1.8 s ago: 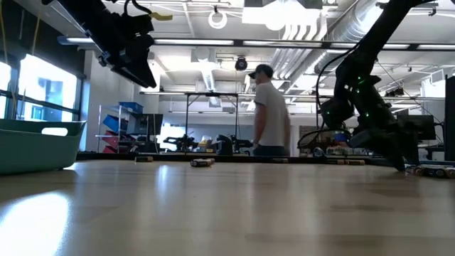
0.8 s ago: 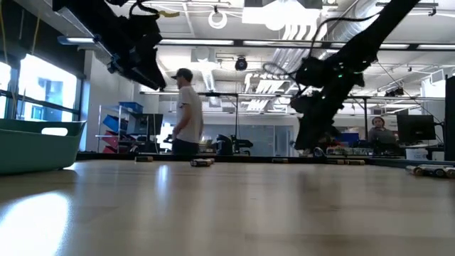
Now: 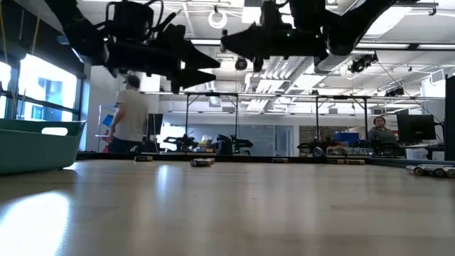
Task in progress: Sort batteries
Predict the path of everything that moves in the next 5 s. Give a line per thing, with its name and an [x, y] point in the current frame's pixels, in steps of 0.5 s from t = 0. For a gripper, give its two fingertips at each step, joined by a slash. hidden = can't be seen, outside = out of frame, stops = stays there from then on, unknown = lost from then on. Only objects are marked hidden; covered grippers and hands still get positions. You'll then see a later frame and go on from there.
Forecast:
dark cylindrical battery: [224, 41] [223, 43] [222, 43] [223, 41] [224, 44] [218, 70] [92, 80] [13, 85] [6, 85] hidden hidden
robot's left gripper: [216, 76]/[220, 65] [224, 56]/[225, 44] [224, 53]/[225, 47] [224, 48]/[224, 47] [224, 50]/[224, 49] [216, 80]/[216, 79] [82, 93]/[82, 92] outside outside outside outside
robot's right gripper: [221, 40]/[221, 41] [220, 44]/[220, 45] [219, 44]/[220, 45] [219, 39]/[219, 42] [219, 35]/[219, 45] [229, 29]/[230, 40] [226, 43]/[228, 49] [223, 52]/[225, 57] [225, 63]/[226, 68] [236, 59]/[236, 65] [243, 57]/[243, 64]

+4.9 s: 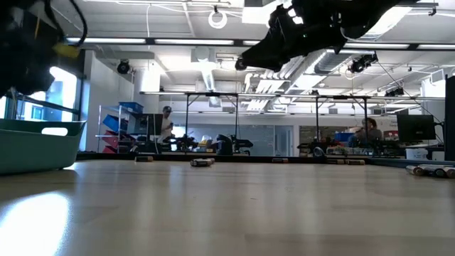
dark cylindrical battery: [423, 171] [423, 171] [423, 171] [423, 171] [423, 171] [424, 171] [426, 171] [426, 171] [339, 127] [253, 73] [231, 60]
copper-tipped battery: [414, 170] [414, 170] [414, 170] [414, 170] [414, 170] [401, 170] [386, 169] [359, 169] [319, 167] [286, 166] [263, 165]
blue and silver battery: [433, 171] [433, 171] [433, 171] [433, 171] [433, 171] [428, 171] [422, 171] [414, 171] [414, 171] [420, 171] [422, 171]
black and copper battery: [431, 168] [431, 168] [431, 168] [431, 168] [431, 168] [428, 168] [424, 168] [417, 168] [399, 167] [388, 165] [385, 164]
robot's left gripper: outside [108, 67]/[117, 56] [170, 49]/[177, 46] [202, 70]/[208, 67] [200, 85]/[206, 83] [200, 87]/[207, 86] [204, 86]/[210, 84] [206, 85]/[212, 82] [210, 84]/[215, 80] [219, 77]/[222, 70] [229, 70]/[231, 62]
robot's right gripper: [242, 56]/[242, 63] [249, 66]/[250, 72] [284, 94]/[288, 99] [319, 116]/[328, 122] [373, 125]/[388, 129] [437, 144]/[444, 145] [436, 170]/[439, 168] [428, 178]/[429, 177] [328, 131]/[329, 132] [243, 56]/[243, 57] [225, 52]/[225, 54]

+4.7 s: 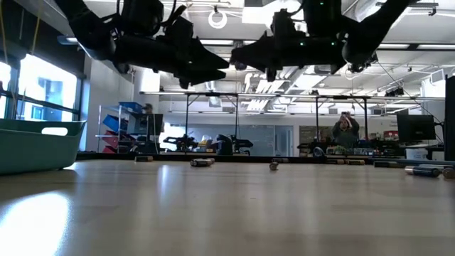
dark cylindrical battery: [234, 57] [228, 62] [223, 67] [218, 73] [115, 69] [21, 89] hidden hidden hidden hidden hidden
copper-tipped battery: [274, 166] [256, 165] [239, 164] [221, 164] stops
robot's left gripper: [226, 74]/[229, 66] [228, 64]/[230, 58] [229, 61]/[230, 60] [215, 83]/[216, 82] [112, 73]/[113, 72] outside outside [1, 143]/[5, 142] outside outside/[5, 142] [64, 75]/[76, 65]
robot's right gripper: [231, 54]/[231, 55] [225, 52]/[225, 53] [225, 54]/[225, 59] [231, 37]/[233, 46] [233, 39]/[235, 45] [233, 44]/[236, 49] [233, 48]/[236, 53] [233, 48]/[236, 53] [233, 47]/[236, 54] [233, 48]/[236, 54] [257, 45]/[259, 52]

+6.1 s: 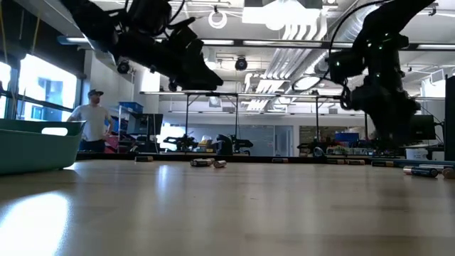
black and copper battery: [440, 169] [440, 169] [440, 169] [421, 168] [398, 167] [342, 149] [274, 104] [245, 76] [241, 64] [239, 57] [220, 72]
black and copper battery: [434, 169] [434, 169] [434, 169] [417, 169] [397, 169] [340, 165] [315, 162] [311, 161] stops
robot's left gripper: [217, 87]/[222, 83] [219, 94]/[224, 90] [221, 93]/[225, 89] [220, 93]/[225, 89] [220, 93]/[225, 88] [220, 93]/[225, 89] [219, 97]/[224, 92] [233, 74]/[235, 68] [249, 58]/[251, 50] [250, 55]/[251, 53] [236, 93]/[237, 91]
robot's right gripper: [388, 141]/[401, 143] [437, 164]/[440, 156] [448, 176]/[446, 168] [445, 177]/[443, 175] [430, 175]/[428, 174] [340, 154]/[341, 154] [265, 124]/[265, 125] [238, 48]/[238, 50] [228, 36]/[228, 38] [228, 45]/[228, 50] [239, 34]/[240, 46]

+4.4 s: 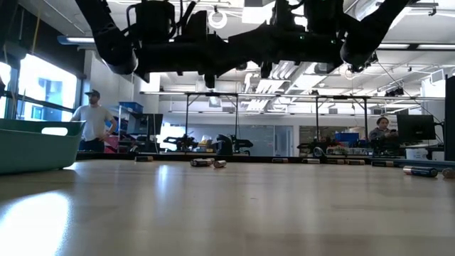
black and copper battery: [238, 54] [242, 71] [128, 78] [18, 102] hidden hidden hidden hidden hidden hidden hidden
black and copper battery: [311, 161] [311, 161] [311, 161] [311, 161] [311, 161] [311, 161] [311, 161] [309, 162] [306, 162] [301, 149] [258, 114]
robot's left gripper: [250, 55]/[251, 52] [246, 84]/[247, 82] [125, 88]/[126, 87] outside outside [45, 104]/[53, 99] [164, 39]/[168, 35] [167, 50]/[172, 48] [168, 52]/[172, 49] [168, 51]/[173, 49] [166, 66]/[171, 64]
robot's right gripper: [228, 43]/[228, 47] [235, 40]/[236, 51] [241, 47]/[243, 55] [241, 49]/[243, 57] [243, 58]/[245, 67] [299, 116]/[307, 121] [306, 152]/[316, 150] [301, 162]/[310, 161] [305, 166]/[310, 165] [306, 153]/[307, 153] [257, 115]/[257, 116]

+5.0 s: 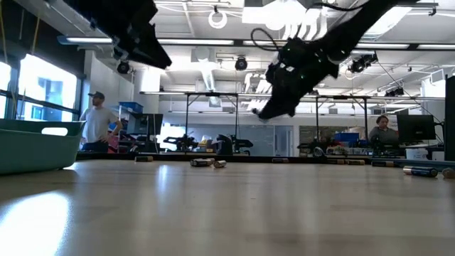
black and copper battery: [258, 114] [214, 40] [210, 40] [212, 55] [211, 51] [210, 46] [211, 45] [212, 45] [183, 68] hidden hidden
robot's left gripper: [166, 66]/[171, 64] [199, 67]/[203, 57] [209, 64]/[211, 54] [209, 61]/[212, 51] [211, 53]/[212, 44] [213, 38]/[213, 35] [213, 42]/[214, 35] [215, 38]/[215, 36] [203, 61]/[204, 60] [42, 102]/[43, 102] outside
robot's right gripper: [257, 115]/[257, 116] [212, 40]/[212, 42] [210, 45]/[210, 46] [214, 64]/[214, 65] [209, 51]/[209, 52] [209, 47]/[209, 48] [208, 45]/[208, 46] [208, 45]/[209, 48] [223, 75]/[226, 83] [225, 76]/[228, 84] [225, 77]/[228, 84]

